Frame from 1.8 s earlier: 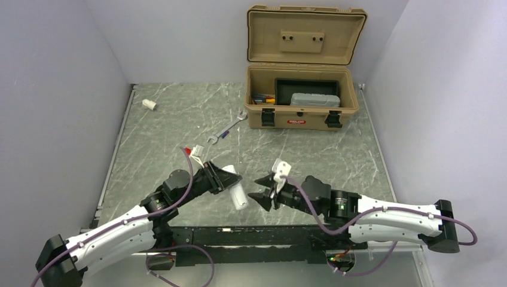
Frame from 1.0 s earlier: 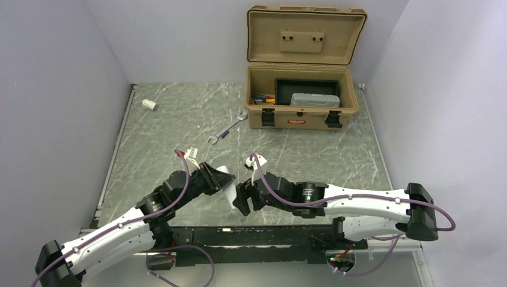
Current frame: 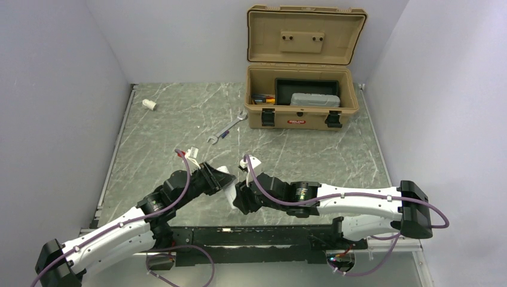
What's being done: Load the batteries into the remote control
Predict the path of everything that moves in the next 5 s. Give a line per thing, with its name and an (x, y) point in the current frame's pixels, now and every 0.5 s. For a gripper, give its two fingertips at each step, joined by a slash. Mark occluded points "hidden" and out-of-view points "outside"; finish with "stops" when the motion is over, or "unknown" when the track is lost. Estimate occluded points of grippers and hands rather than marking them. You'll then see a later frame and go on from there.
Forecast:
white remote control: (229, 187) (229, 187) (229, 188) (231, 188) (235, 190) (238, 191) stops
white battery cover: (233, 198) (233, 198) (233, 199) (234, 199) (238, 202) (241, 203) stops
robot's left gripper: (231, 177)/(234, 176) (231, 177)/(234, 176) (231, 178)/(233, 176) (233, 178)/(235, 177) (239, 181)/(242, 180) (243, 183)/(245, 182) stops
robot's right gripper: (234, 202)/(242, 196) (235, 201)/(240, 197) (236, 201)/(240, 197) (243, 197)/(249, 189) (254, 216)/(254, 197) (246, 216)/(245, 198) (244, 213)/(243, 197) stops

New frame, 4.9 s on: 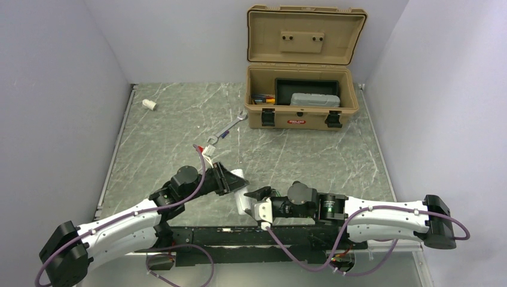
white remote control: (241, 192) (241, 192) (241, 192) (242, 191) (242, 191) (242, 190) (242, 190) (240, 189) (233, 185) (229, 184) (229, 184)
white battery cover: (242, 204) (243, 204) (243, 203) (244, 203) (244, 203) (244, 202) (244, 202) (243, 201) (237, 197) (233, 195) (233, 195)
robot's left gripper: (246, 182)/(248, 182) (246, 182)/(248, 181) (246, 182)/(248, 182) (248, 181)/(249, 180) (247, 181)/(249, 181) (247, 181)/(249, 180) (247, 181)/(249, 180) (246, 180)/(248, 179) (233, 175)/(236, 174) stops
robot's right gripper: (245, 210)/(244, 195) (245, 209)/(244, 194) (246, 209)/(245, 194) (246, 209)/(246, 194) (247, 209)/(246, 194) (247, 209)/(246, 194) (248, 209)/(247, 194) (249, 210)/(249, 193) (236, 195)/(250, 179) (232, 197)/(245, 187) (230, 199)/(240, 192)

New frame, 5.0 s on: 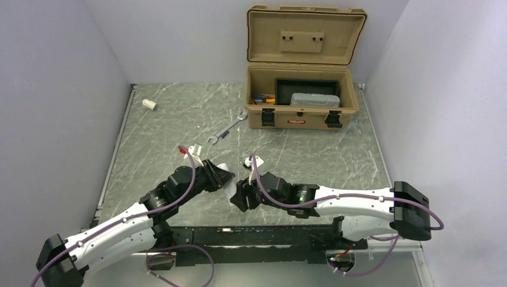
white remote control: (229, 184) (228, 185) (228, 186) (228, 186) (228, 186) (227, 186) (227, 186) (231, 192) (235, 196) stops
white battery cover: (233, 195) (232, 196) (232, 197) (232, 197) (232, 197) (231, 197) (231, 197) (235, 203) (238, 207) stops
robot's left gripper: (230, 174)/(233, 173) (229, 175)/(233, 175) (229, 176)/(233, 175) (229, 176)/(233, 175) (229, 176)/(233, 175) (228, 176)/(232, 175) (228, 176)/(232, 175) (234, 188)/(237, 187) (239, 185)/(241, 184) stops
robot's right gripper: (231, 199)/(240, 192) (232, 199)/(238, 194) (233, 199)/(239, 194) (233, 199)/(241, 193) (231, 200)/(239, 194) (232, 199)/(236, 195) (235, 196)/(239, 193) (246, 209)/(249, 195) (250, 221)/(247, 208) (245, 218)/(241, 205) (242, 214)/(239, 202)

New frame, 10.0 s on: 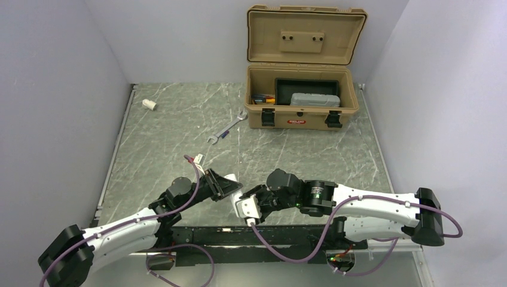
white remote control: (236, 196) (237, 196) (237, 196) (237, 196) (236, 196) (235, 196) (234, 197) (228, 198) (226, 199) stops
white battery cover: (239, 207) (240, 207) (240, 207) (240, 207) (243, 212) (246, 216) (249, 221) (249, 221) (249, 221) (249, 221) hidden
robot's left gripper: (240, 186)/(242, 184) (241, 186)/(242, 184) (241, 186)/(242, 185) (241, 186)/(242, 185) (241, 186)/(242, 185) (241, 186)/(243, 185) (237, 187)/(239, 185) (231, 188)/(233, 187) (228, 189)/(230, 188) stops
robot's right gripper: (243, 210)/(240, 198) (244, 211)/(241, 200) (243, 212)/(240, 200) (242, 213)/(239, 202) (243, 214)/(238, 201) (242, 215)/(238, 200) (243, 205)/(244, 193) (248, 198)/(255, 190) (246, 205)/(254, 195) (250, 223)/(251, 210) (251, 236)/(248, 221)

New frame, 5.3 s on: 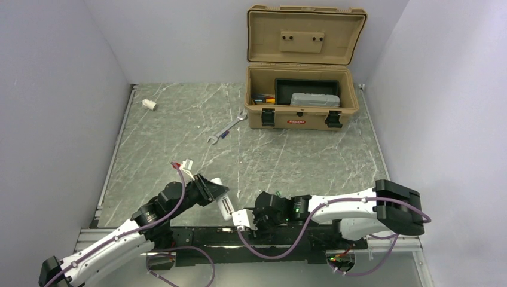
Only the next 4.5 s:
robot's right gripper: (252, 237)/(248, 222) (251, 234)/(248, 220) (251, 230)/(249, 218) (248, 230)/(246, 220) (247, 223)/(247, 219) (247, 218)/(247, 216) (247, 211)/(247, 210) (249, 222)/(249, 209) (247, 227)/(246, 213) (245, 224)/(245, 215)

